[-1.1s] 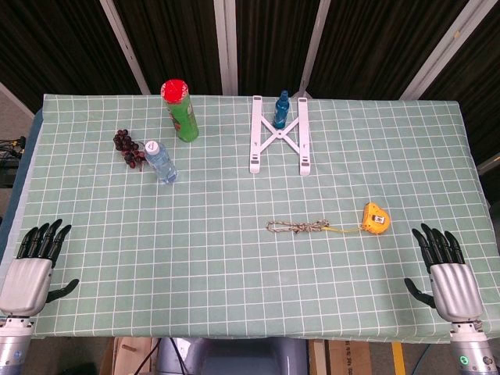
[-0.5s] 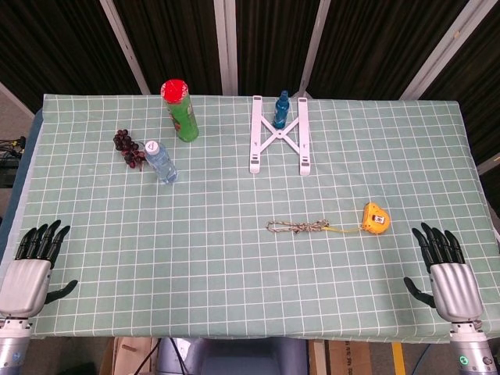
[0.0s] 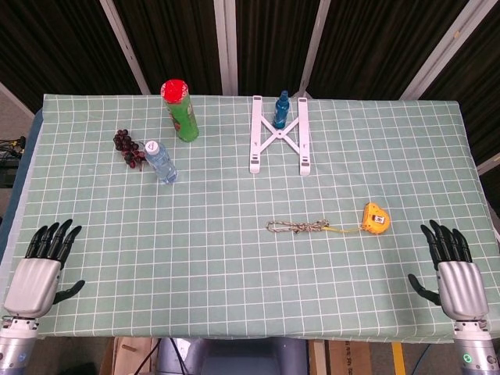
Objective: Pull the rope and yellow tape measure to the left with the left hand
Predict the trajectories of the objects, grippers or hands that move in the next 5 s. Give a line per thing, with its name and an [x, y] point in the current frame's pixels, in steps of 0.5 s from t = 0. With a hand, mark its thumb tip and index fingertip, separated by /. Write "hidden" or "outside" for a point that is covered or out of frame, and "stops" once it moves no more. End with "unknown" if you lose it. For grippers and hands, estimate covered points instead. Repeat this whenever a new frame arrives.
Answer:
yellow tape measure: [376, 219] [376, 219] [376, 219] [376, 219] [376, 219] [376, 219] [376, 219] [376, 219] [376, 219] [375, 219] [340, 222]
braided rope: [298, 227] [298, 227] [298, 227] [298, 227] [298, 227] [298, 227] [298, 227] [298, 227] [298, 227] [298, 227] [262, 222]
left robot hand: [84, 282]/[80, 227] [127, 246]/[135, 195] [185, 220]/[196, 183] [230, 225]/[241, 198] [258, 229]/[265, 212] [273, 233]/[279, 222] [278, 235]/[282, 226] [278, 233]/[280, 228] [277, 231]/[279, 228] [275, 228]/[277, 225] [237, 223]/[239, 220]

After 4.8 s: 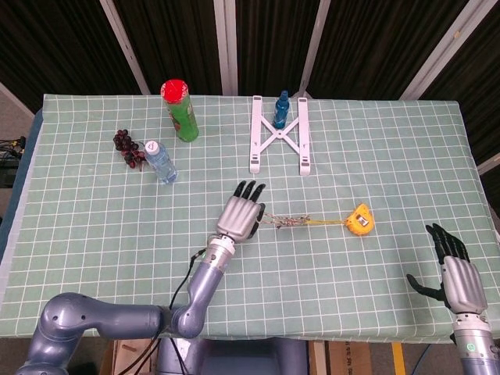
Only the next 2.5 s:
yellow tape measure: [360, 221] [311, 223] [248, 230] [206, 236] [180, 239] [178, 239]
braided rope: [282, 221] [232, 223] [166, 229] [120, 228] [93, 233] [96, 245]
left robot hand: [258, 223]/[259, 220] [207, 223]/[208, 220] [138, 231]/[139, 227] [90, 230]/[91, 225] [65, 244]/[65, 226] [75, 280]/[70, 230]
right robot hand: [408, 276]/[427, 227] [406, 275]/[425, 225] [405, 276]/[423, 226] [405, 277]/[423, 227] [405, 279]/[420, 228] [403, 281]/[414, 231]

